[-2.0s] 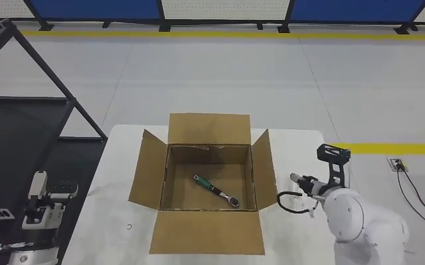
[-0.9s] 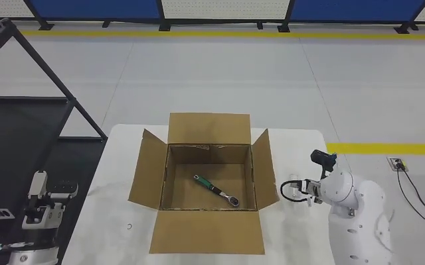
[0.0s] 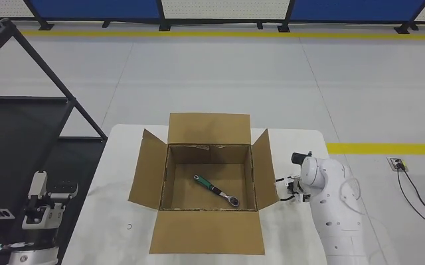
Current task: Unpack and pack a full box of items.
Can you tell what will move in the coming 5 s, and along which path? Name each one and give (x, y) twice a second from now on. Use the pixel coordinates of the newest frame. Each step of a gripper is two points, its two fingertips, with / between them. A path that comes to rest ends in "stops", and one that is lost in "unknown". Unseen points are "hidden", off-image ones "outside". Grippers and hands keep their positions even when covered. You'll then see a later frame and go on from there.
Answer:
small white bottle: (296, 187) (294, 187) (309, 152) (232, 149) (208, 167) (216, 176) (217, 179) stops
robot's left gripper: (67, 182)/(38, 172) (67, 182)/(38, 172) (67, 182)/(38, 172) (67, 182)/(38, 172) (67, 182)/(38, 172) (67, 182)/(38, 172) (67, 182)/(38, 172) (67, 182)/(38, 172) (85, 184)/(64, 178) (94, 189)/(78, 187) (107, 173)/(110, 168)
robot's right gripper: (285, 191)/(306, 195) (287, 194)/(299, 197) (300, 161)/(310, 164) (215, 150)/(224, 143) (212, 176)/(217, 168) (219, 184)/(224, 177) (213, 180)/(223, 167) (203, 177)/(223, 153) (196, 193)/(226, 157) (192, 202)/(224, 163) (192, 177)/(214, 153)

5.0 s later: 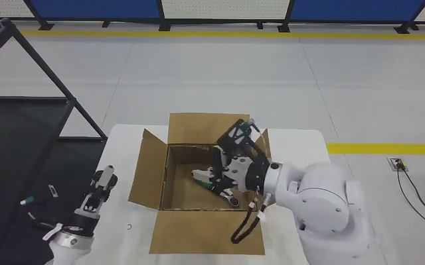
robot's left gripper: (107, 173)/(110, 168) (148, 178)/(148, 178) (175, 186)/(175, 186) (194, 187)/(194, 187) (194, 189)/(194, 189) (186, 178)/(186, 178) (145, 166)/(146, 166) (145, 176)/(144, 175) (133, 233)/(116, 241) (160, 241)/(155, 246) (163, 212)/(144, 207)
robot's right gripper: (192, 177)/(214, 153) (287, 142)/(287, 142) (251, 159)/(251, 159) (228, 173)/(228, 173) (225, 181)/(225, 181) (229, 164)/(229, 164) (228, 157)/(238, 152) (235, 137)/(248, 139) (242, 108)/(258, 116) (239, 113)/(250, 123) (247, 110)/(247, 121)

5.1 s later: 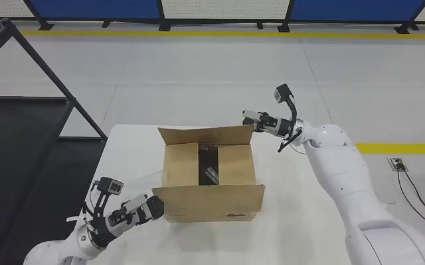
clear tape strip: (128, 182) (128, 182) (128, 182) (128, 182) (128, 182) (128, 182) (127, 180) (124, 171) (119, 158) (114, 154) (127, 159)
robot's left gripper: (162, 203)/(144, 196) (170, 179)/(162, 167) (176, 176)/(175, 163) (178, 175)/(175, 161) (141, 175)/(124, 162) (144, 196)/(130, 177) (150, 183)/(135, 162) (125, 163)/(96, 147) (115, 149)/(80, 135) (93, 147)/(51, 134) (129, 156)/(105, 135)
robot's right gripper: (245, 112)/(244, 122) (241, 128)/(240, 136) (250, 138)/(241, 157) (247, 148)/(241, 168) (245, 152)/(240, 171) (243, 152)/(239, 170) (242, 154)/(239, 172) (243, 153)/(239, 170) (240, 154)/(238, 171) stops

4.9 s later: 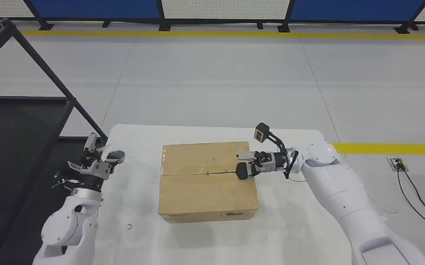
clear tape strip: (124, 158) (136, 164) (144, 167) (145, 165) (141, 166) (139, 170) (141, 162) (143, 159) (136, 156) (120, 169) (127, 184)
robot's left gripper: (120, 153)/(91, 133) (140, 165)/(121, 143) (139, 176)/(120, 156) (157, 180)/(146, 158) (142, 166)/(124, 149) (158, 175)/(149, 154) (146, 159)/(129, 143) (154, 160)/(143, 140) (137, 151)/(114, 135) (106, 166)/(73, 155) (127, 190)/(105, 171)

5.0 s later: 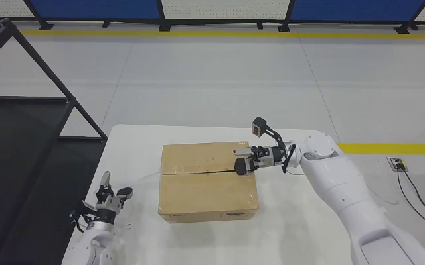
clear tape strip: (127, 184) (133, 183) (127, 172) (126, 160) (148, 152) (174, 147) (196, 154) (210, 158) (209, 161) (208, 165) (208, 166)
robot's left gripper: (127, 190)/(105, 171) (150, 183)/(133, 162) (128, 164)/(98, 149) (123, 151)/(88, 138) (141, 145)/(110, 132) (183, 142)/(167, 126) (209, 141)/(204, 124) (227, 148)/(228, 132) (204, 144)/(195, 133) (157, 151)/(142, 140) (170, 163)/(166, 145)
robot's right gripper: (236, 150)/(236, 168) (236, 152)/(236, 169) (238, 152)/(238, 170) (242, 154)/(241, 171) (242, 154)/(243, 171) (243, 155)/(243, 172) (246, 159)/(245, 175) stops

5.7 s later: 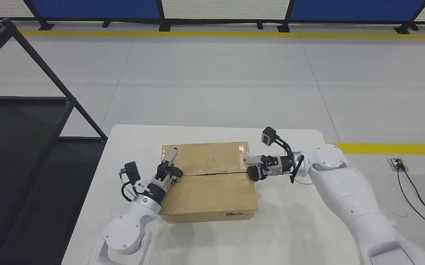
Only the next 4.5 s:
clear tape strip: (208, 166) (208, 167) (209, 168) (209, 169) (209, 169) (209, 172) (209, 174) (211, 173) stops
robot's right gripper: (245, 159)/(245, 175) (254, 151)/(253, 167) (266, 146)/(263, 161) (260, 153)/(261, 165) (253, 162)/(253, 162) (251, 167)/(251, 168) (252, 170)/(252, 170) (257, 171)/(258, 171) (258, 171)/(258, 171) (259, 166)/(261, 171)

